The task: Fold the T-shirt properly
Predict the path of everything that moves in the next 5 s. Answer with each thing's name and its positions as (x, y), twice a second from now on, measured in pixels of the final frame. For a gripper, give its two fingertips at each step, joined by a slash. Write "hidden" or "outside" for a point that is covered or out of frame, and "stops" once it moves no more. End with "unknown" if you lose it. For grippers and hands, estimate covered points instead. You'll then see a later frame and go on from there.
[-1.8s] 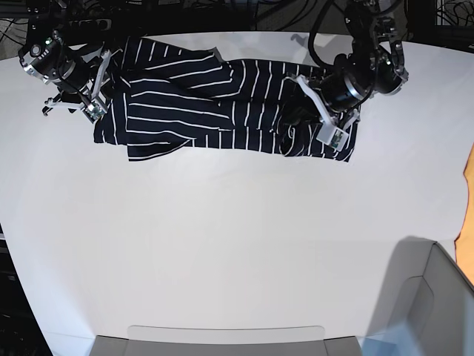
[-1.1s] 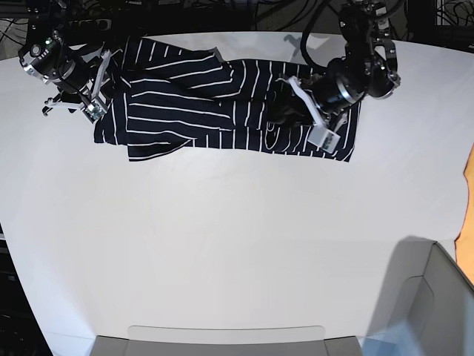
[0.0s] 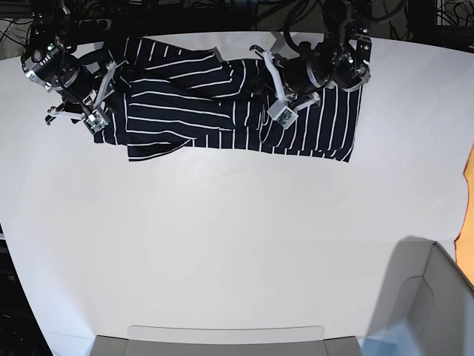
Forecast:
navy striped T-shirt: (218, 102) (218, 102) (218, 102) (237, 103) (263, 122) (181, 141) (200, 139) (215, 138) (230, 136) (236, 133) (238, 131)
left gripper: (117, 104)/(114, 99) (95, 105)/(98, 99) (109, 95)/(112, 90) (156, 99)/(158, 93) (172, 132)/(173, 128) (92, 154)/(93, 149) (124, 182)/(126, 177) (186, 159)/(177, 132) (247, 135)/(227, 88) (280, 111)/(253, 59) (228, 135)/(205, 76)
right gripper: (250, 90)/(248, 85) (261, 100)/(258, 95) (259, 99)/(257, 94) (259, 99)/(257, 94) (259, 92)/(257, 87) (259, 92)/(257, 87) (287, 82)/(284, 78) (300, 85)/(297, 81) (313, 89)/(310, 85) (321, 88)/(318, 85) (343, 90)/(340, 87)

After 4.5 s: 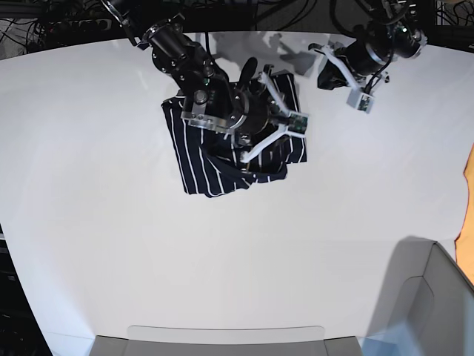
navy striped T-shirt: (236, 133) (238, 131) (240, 128) (241, 126) (243, 124) (242, 123) (241, 123) (259, 129) (270, 133) (273, 136) (308, 171)
left gripper: (280, 111)/(253, 59) (228, 135)/(205, 76) (230, 153)/(211, 93) (268, 167)/(252, 110) (287, 184)/(276, 132) (236, 214)/(233, 179) (173, 179)/(168, 140) (194, 120)/(170, 73) (158, 123)/(146, 76) (117, 141)/(119, 96) (114, 141)/(116, 95)
right gripper: (321, 88)/(318, 85) (343, 90)/(340, 87) (352, 91)/(348, 88) (350, 91)/(346, 88) (345, 96)/(341, 93) (325, 119)/(322, 116) (272, 110)/(269, 105) (320, 137)/(316, 133) (301, 124)/(297, 119) (233, 83)/(231, 78) (335, 117)/(332, 113)

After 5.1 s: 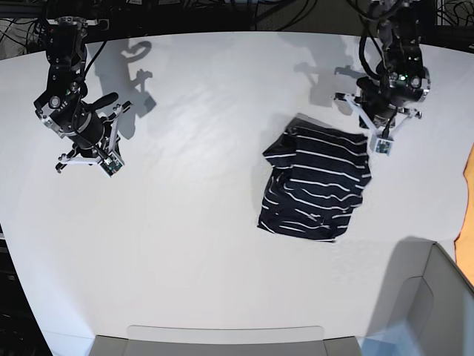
navy striped T-shirt: (317, 180) (316, 181) (313, 178) (311, 167) (329, 178) (343, 187) (343, 187) (366, 184) (384, 181) stops
left gripper: (114, 141)/(116, 95) (118, 134)/(119, 89) (120, 125)/(120, 78) (121, 126)/(121, 80) (120, 125)/(120, 78) (120, 123)/(120, 76) (120, 122)/(120, 75) (119, 125)/(120, 77) (122, 120)/(122, 71) outside outside
right gripper: (364, 128)/(360, 124) (351, 194)/(347, 191) (323, 186)/(319, 183) (326, 193)/(321, 190) (330, 189)/(325, 186) (332, 188)/(328, 185) (330, 196)/(326, 193) (376, 209)/(372, 207) (409, 205)/(405, 202) outside outside

